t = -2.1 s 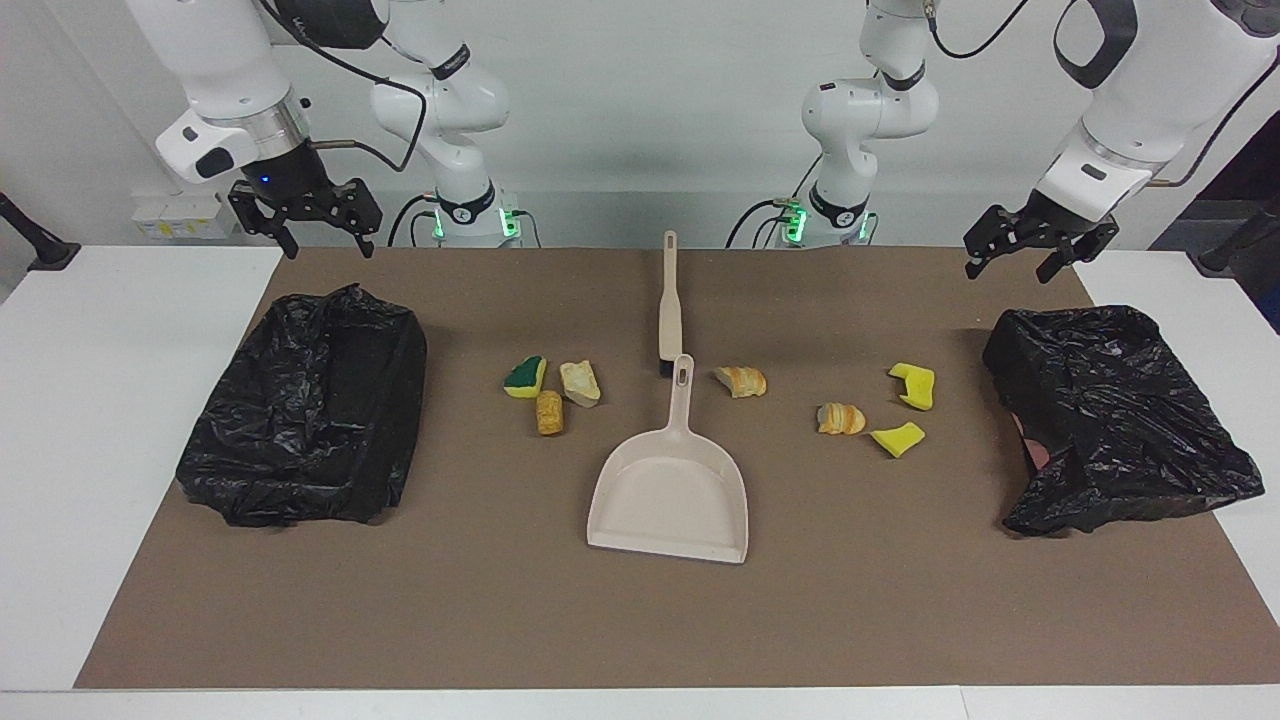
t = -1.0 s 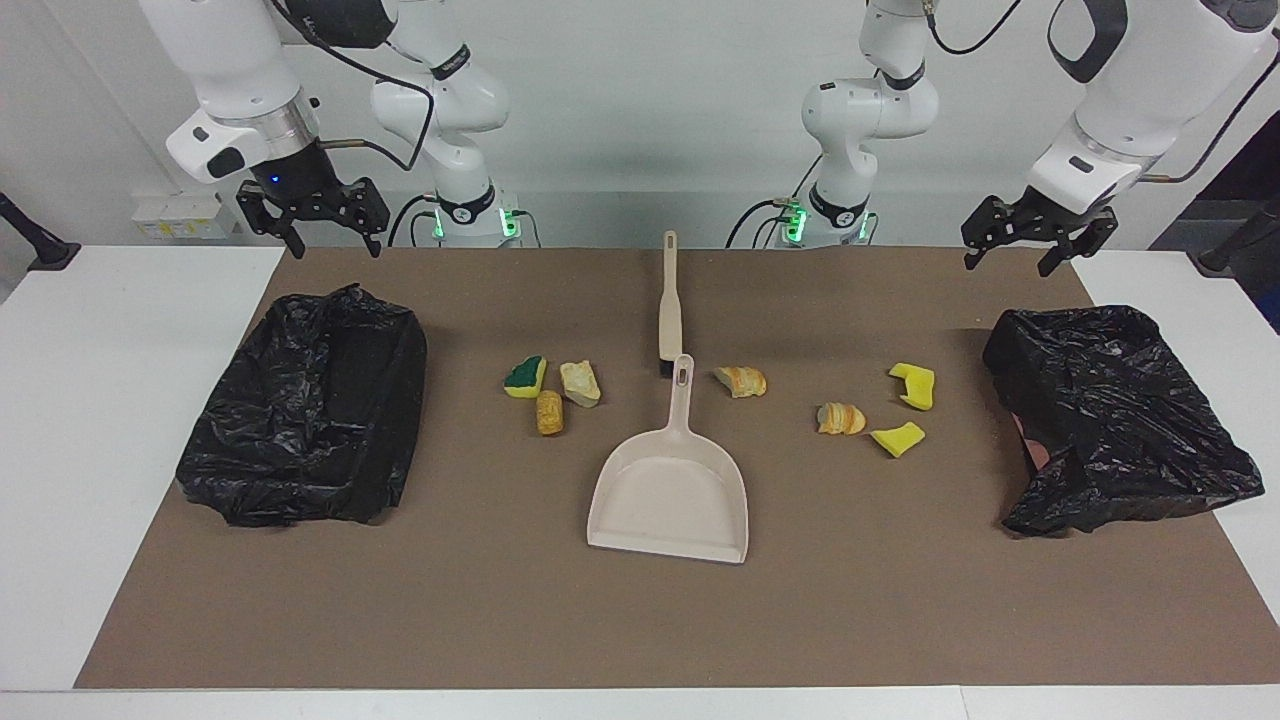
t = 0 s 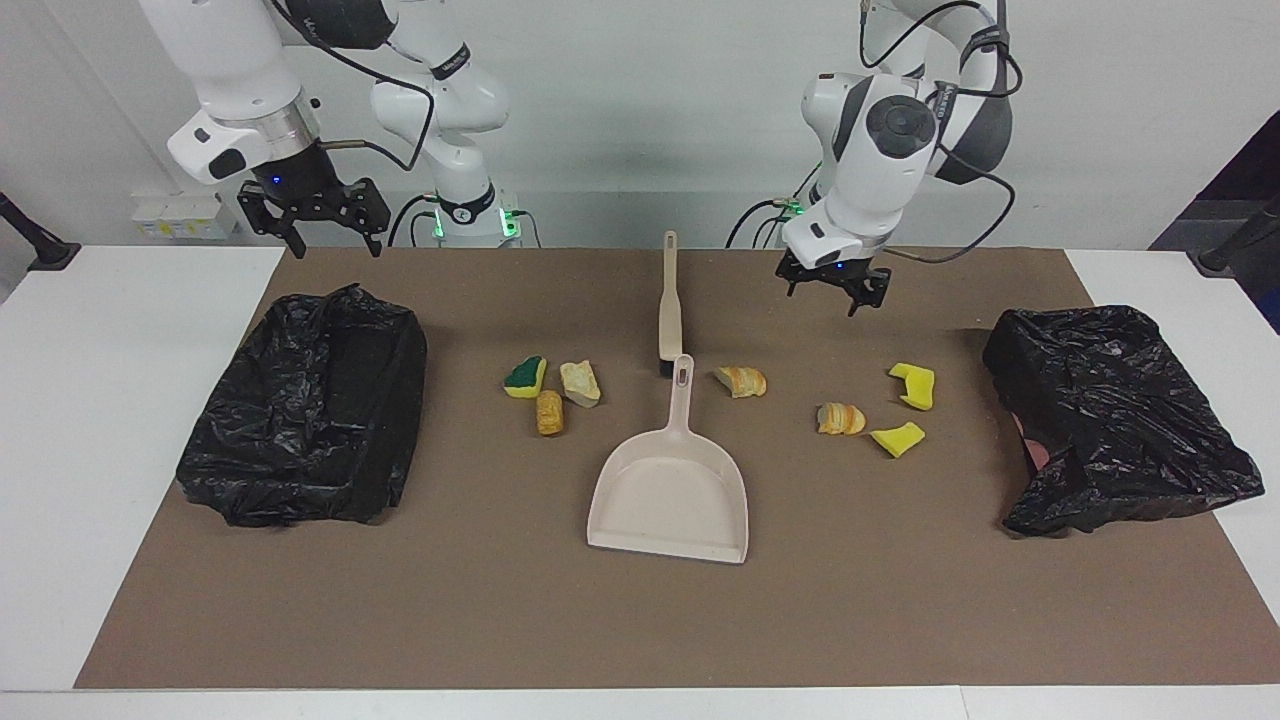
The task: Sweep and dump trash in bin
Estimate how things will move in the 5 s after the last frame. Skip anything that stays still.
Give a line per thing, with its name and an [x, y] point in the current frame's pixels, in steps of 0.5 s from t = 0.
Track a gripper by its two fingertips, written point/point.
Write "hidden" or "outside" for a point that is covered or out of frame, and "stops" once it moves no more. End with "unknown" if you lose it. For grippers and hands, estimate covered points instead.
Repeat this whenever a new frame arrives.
beige hand brush: [670, 308] [670, 308] [670, 308] [670, 308] [670, 308] [685, 315] [745, 328] [855, 344] [901, 348] [926, 346] [926, 352]
robot's left gripper: [788, 293]/[843, 311] [686, 286]/[735, 294] [645, 266]/[691, 270] [652, 270]/[686, 273] [663, 273]/[676, 273] [685, 277]/[698, 276] [742, 283]/[755, 280] [824, 307]/[836, 302] [902, 306]/[913, 299] [899, 306]/[910, 300] [887, 323]/[900, 320]
robot's right gripper: [304, 253]/[375, 252] [305, 252]/[375, 251] [306, 252]/[376, 251] [308, 251]/[378, 250] [308, 251]/[378, 250] [308, 251]/[378, 250] [322, 252]/[391, 250] [447, 276]/[514, 276] [600, 348]/[658, 351] [642, 407]/[699, 410] [657, 415]/[693, 416]

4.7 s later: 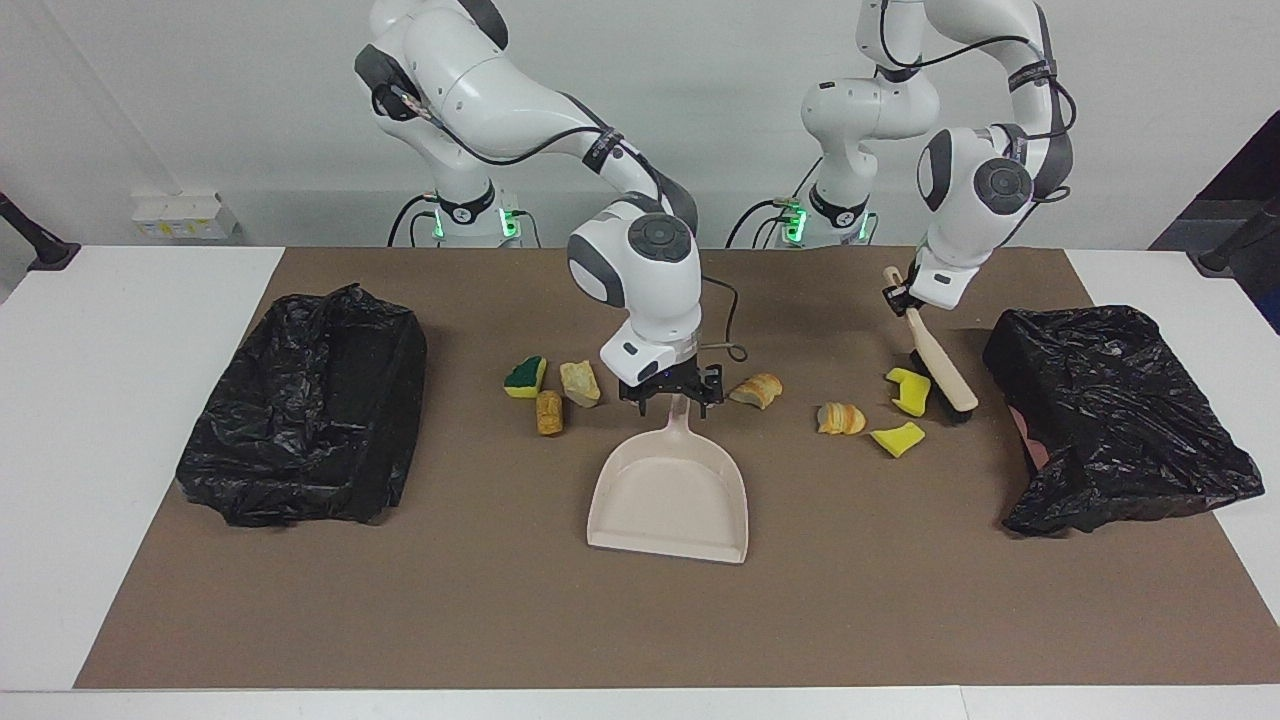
beige hand brush: [932, 348] [920, 356] [859, 365] [842, 369] [887, 403] [901, 435] [851, 418] [780, 388] [745, 370] [791, 393] [830, 433]
beige dustpan: [670, 480] [670, 480] [668, 464] [660, 369] [665, 364] [684, 371] [688, 372] [688, 372] [688, 372] [683, 380] [675, 391]
croissant piece: [756, 390] [756, 390] [756, 390] [751, 388] [750, 388] [767, 391] [770, 392] [721, 370] [687, 362] [677, 367] [671, 377]
striped croissant piece: [840, 418] [840, 418] [802, 418] [772, 416] [768, 416] [776, 421] [756, 425] [722, 414] [686, 402] [661, 402] [650, 412]
notched yellow sponge piece: [908, 390] [898, 396] [832, 406] [803, 413] [805, 414] [811, 419] [769, 450] [727, 460] [713, 461] stops
yellow sponge piece: [898, 438] [898, 438] [862, 459] [854, 464] [854, 462] [854, 462] [811, 482] [788, 476] stops
robot's left gripper: [899, 314]/[911, 310] [866, 328]/[879, 327] [823, 322]/[837, 322] [821, 324]/[835, 325] [869, 351]/[884, 352] [890, 392]/[905, 394] [848, 366]/[863, 369] [785, 339]/[799, 344] [738, 303]/[751, 309] [796, 335]/[810, 340] [848, 395]/[863, 400]
robot's right gripper: [646, 413]/[701, 415] [664, 416]/[683, 416] [637, 374]/[655, 370] [602, 312]/[614, 301] [603, 327]/[612, 314] [632, 340]/[640, 327] [632, 340]/[640, 327] [632, 340]/[640, 327] [631, 340]/[640, 327] [629, 336]/[641, 325] [617, 348]/[629, 338]

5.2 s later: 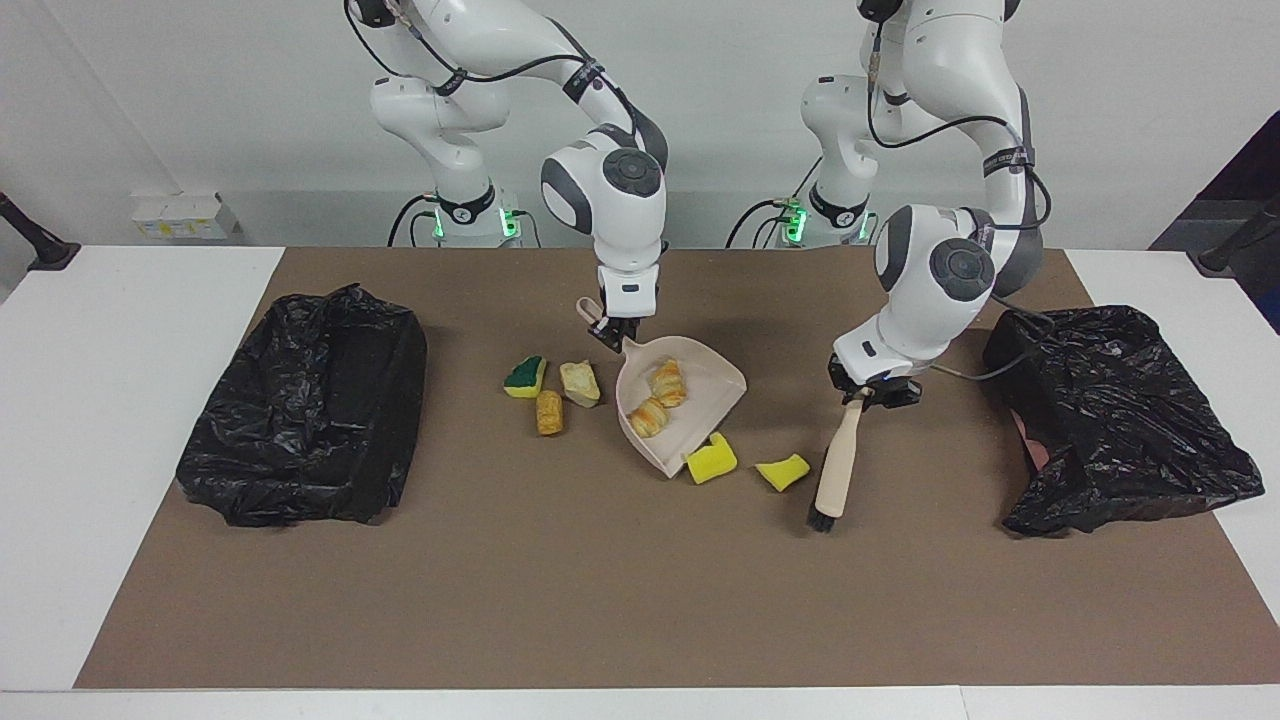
beige hand brush: [840, 452] [782, 436] [763, 421] [774, 413] [826, 413] [773, 373] [745, 335] [723, 321] [714, 317] stops
beige dustpan: [672, 396] [670, 408] [670, 408] [663, 408] [600, 403] [471, 377] [358, 352] [289, 334] [258, 320] [254, 305] [311, 308]
croissant piece: [668, 382] [668, 396] [667, 390] [651, 391] [587, 381] [465, 355] [355, 329] [299, 318] [303, 324] [339, 335] [356, 340]
striped croissant piece: [648, 418] [656, 432] [656, 432] [645, 431] [570, 425] [439, 401] [336, 378] [297, 369] [312, 373] [350, 379] [368, 382]
notched yellow sponge piece: [712, 460] [702, 432] [657, 405] [630, 401] [557, 391] [421, 363] [306, 342] [268, 340] [298, 342] [355, 334] [382, 330]
yellow sponge piece: [782, 472] [734, 438] [705, 414] [690, 414] [625, 413] [503, 385] [396, 350] [344, 332] [365, 338] [431, 357] [462, 366]
robot's left gripper: [841, 404]/[855, 410] [791, 389]/[804, 396] [750, 361]/[762, 369] [798, 373]/[811, 380] [821, 362]/[836, 363] [758, 324]/[772, 324] [712, 281]/[725, 280] [699, 287]/[723, 286] [749, 334]/[797, 331] [846, 361]/[899, 358] [946, 330]/[1006, 331]
robot's right gripper: [614, 358]/[624, 347] [612, 372]/[621, 360] [612, 371]/[621, 359] [608, 372]/[618, 360] [538, 347]/[553, 336] [396, 313]/[414, 302] [218, 288]/[234, 274] [170, 286]/[182, 270] [179, 292]/[187, 274] [165, 266]/[173, 248] [230, 254]/[245, 240]

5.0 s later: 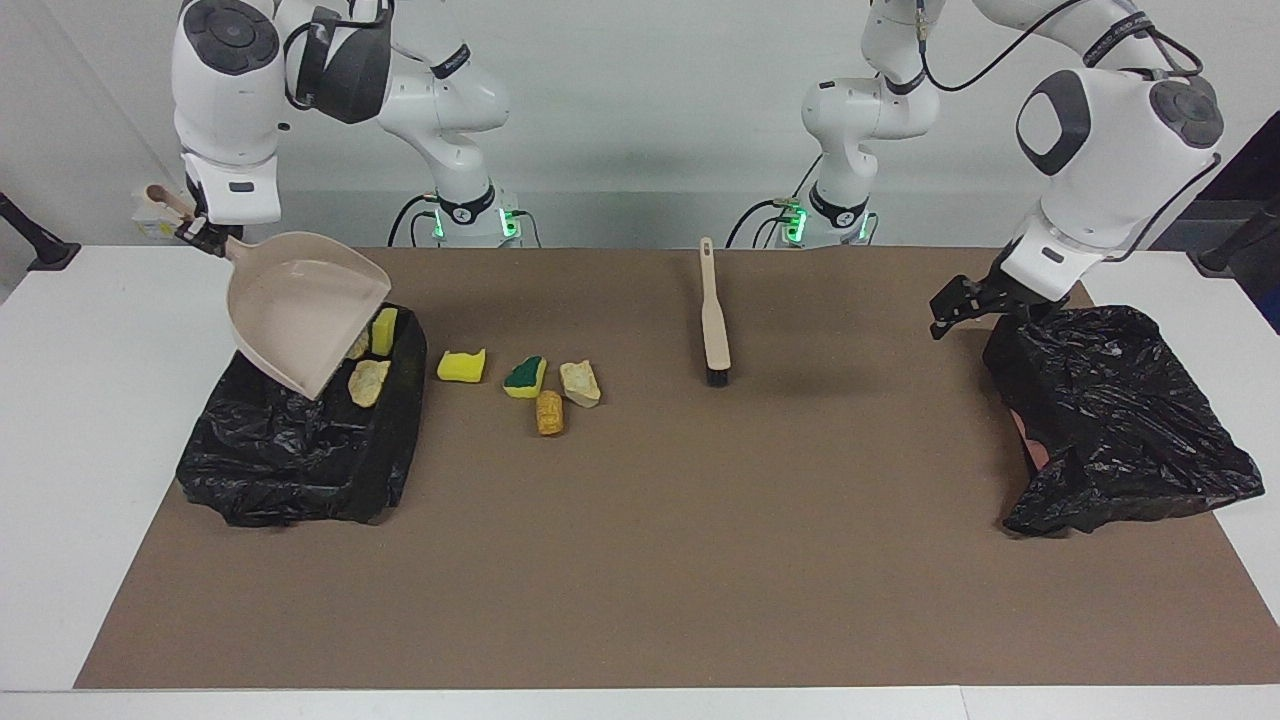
beige dustpan: [298, 306] [431, 328] [574, 358] [692, 427] [716, 451] [732, 456] stops
robot's left gripper: [940, 333]/[999, 335] [957, 302]/[1022, 304] [959, 296]/[1025, 299] [964, 294]/[1030, 296] [963, 292]/[1029, 295] [954, 297]/[1021, 301] [903, 333]/[970, 342] [788, 372]/[848, 384] [717, 376]/[771, 385] [714, 362]/[752, 367] [727, 369]/[745, 372]
robot's right gripper: [219, 252]/[234, 238] [387, 256]/[406, 248] [549, 284]/[569, 281] [676, 363]/[695, 362] [713, 390]/[732, 389] [703, 392]/[745, 388] [692, 322]/[746, 313] [690, 273]/[737, 263] [684, 282]/[726, 273] [701, 284]/[714, 281] [672, 272]/[685, 269]

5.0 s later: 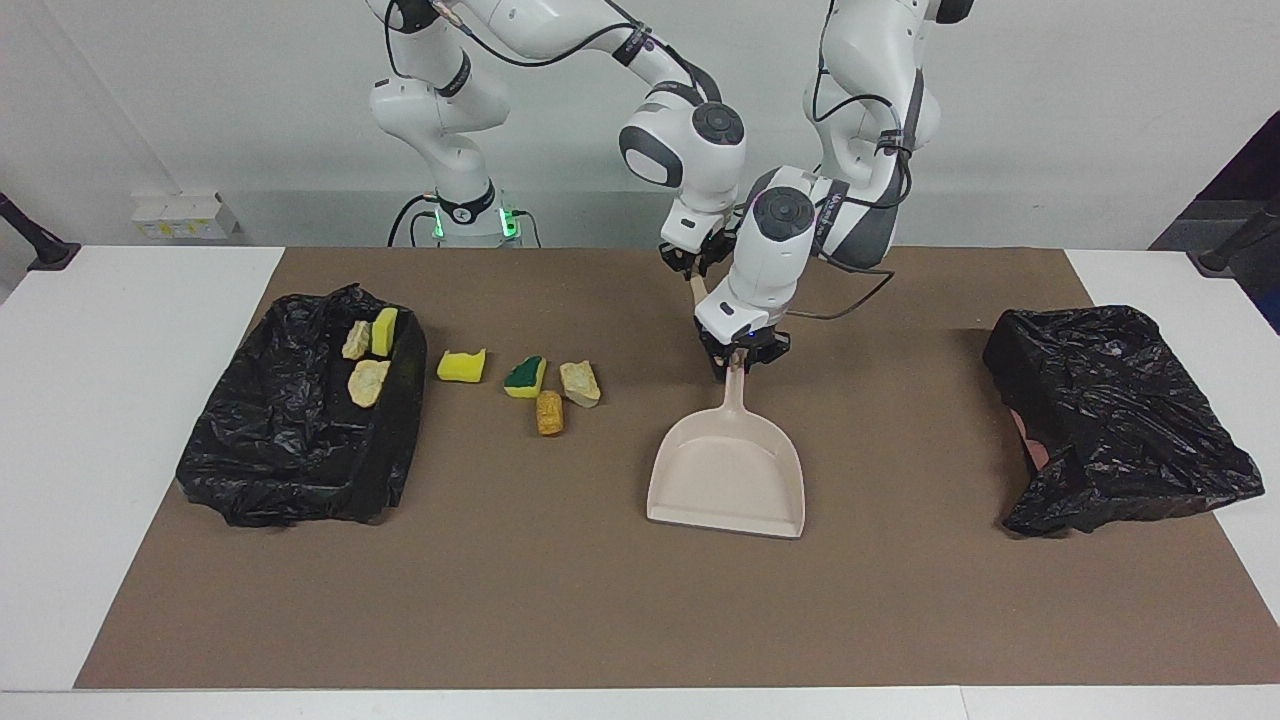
beige hand brush: [704, 308] [650, 298] [540, 318] [464, 346] [473, 343] [533, 353] [520, 345] [501, 350] [474, 373] [553, 368] [607, 357]
beige dustpan: [728, 460] [736, 470] [785, 481] [829, 443] [832, 422] [784, 392] [734, 375] [716, 370] [709, 367] [698, 364] [693, 365]
yellow sponge piece: [462, 366] [462, 366] [462, 366] [462, 366] [469, 367] [521, 378] [510, 393] [506, 398] [521, 395] [578, 372] [610, 338]
green and yellow sponge piece: [524, 376] [524, 376] [524, 376] [524, 376] [528, 375] [560, 370] [593, 373] [595, 374] [579, 374] [603, 362] [631, 351]
pale bread chunk: [580, 382] [580, 382] [580, 382] [580, 382] [581, 382] [594, 382] [626, 377] [636, 376] [635, 375] [629, 373] [641, 370]
small orange bread roll: [550, 412] [550, 412] [550, 412] [550, 412] [551, 412] [557, 412] [585, 415] [594, 416] [594, 416] [604, 415] [632, 412]
robot's left gripper: [727, 369]/[745, 371] [759, 384]/[778, 388] [846, 369]/[865, 378] [914, 349]/[930, 362] [913, 351]/[921, 368] [844, 345]/[849, 361] [808, 332]/[813, 347] [798, 330]/[804, 344] [797, 328]/[803, 342] [783, 326]/[788, 340] [781, 328]/[786, 342]
robot's right gripper: [678, 274]/[691, 272] [584, 249]/[599, 250] [485, 294]/[501, 296] [460, 291]/[475, 293] [506, 311]/[521, 312] [565, 309]/[579, 308] [512, 294]/[527, 295] [468, 308]/[484, 309] [457, 333]/[472, 334] [549, 328]/[563, 327] [610, 316]/[624, 314]

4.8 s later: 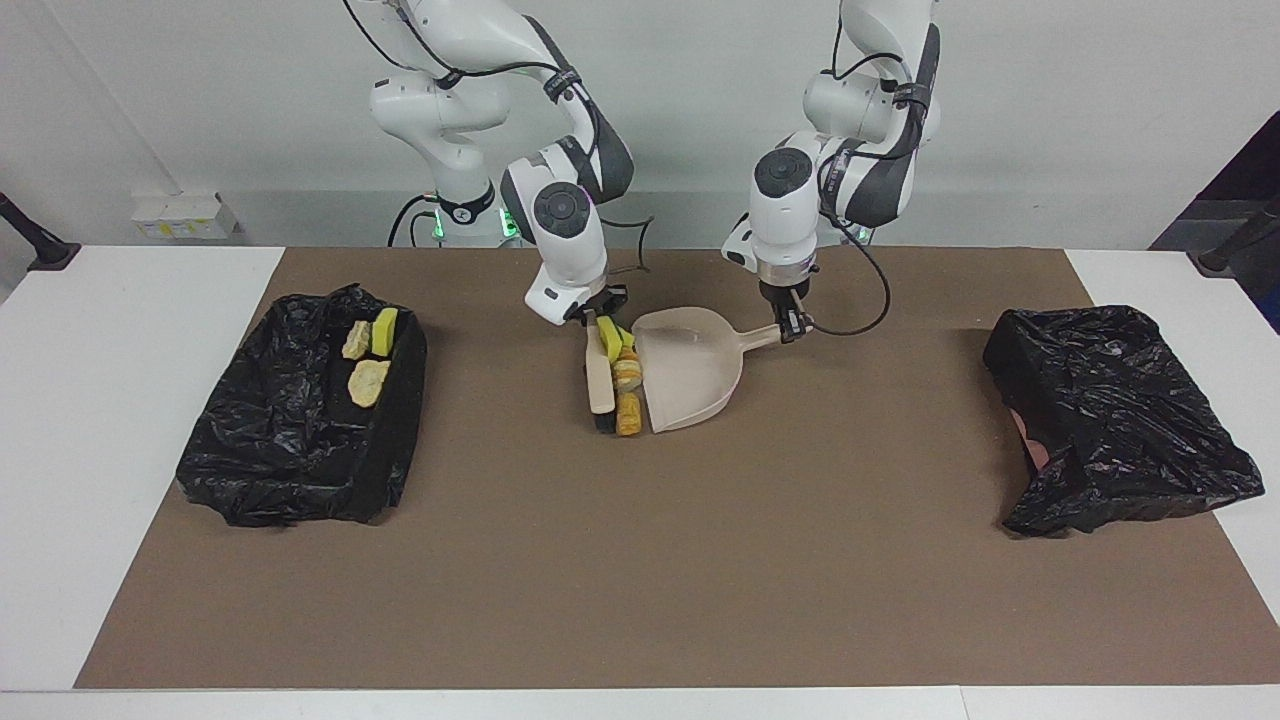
beige hand brush: [598, 362] [620, 349] [612, 326] [563, 307] [605, 318] [647, 313] [631, 300] [601, 344] [591, 376] [627, 342] [613, 333]
yellow sponge piece: [608, 340] [613, 335] [614, 337] [607, 346] [633, 351] [668, 360] [648, 364] [639, 363] [641, 361] [656, 356] [656, 359]
green and yellow sponge piece: [622, 346] [646, 360] [665, 371] [664, 367] [669, 368] [678, 376] [677, 381] [676, 382] [678, 383] stops
pale bread chunk: [626, 370] [666, 370] [700, 370] stops
small orange bread roll: [628, 412] [638, 411] [647, 408] [643, 401] [640, 398] [637, 393] [636, 392] [636, 392] [643, 392] [663, 394] [660, 397]
robot's right gripper: [589, 322]/[603, 320] [628, 307]/[642, 304] [584, 270]/[599, 270] [559, 259]/[573, 260] [603, 282]/[616, 282] [649, 275]/[662, 273] [598, 268]/[612, 265] [544, 345]/[558, 341] [591, 310]/[604, 307] [603, 298]/[617, 295] [564, 265]/[580, 264]

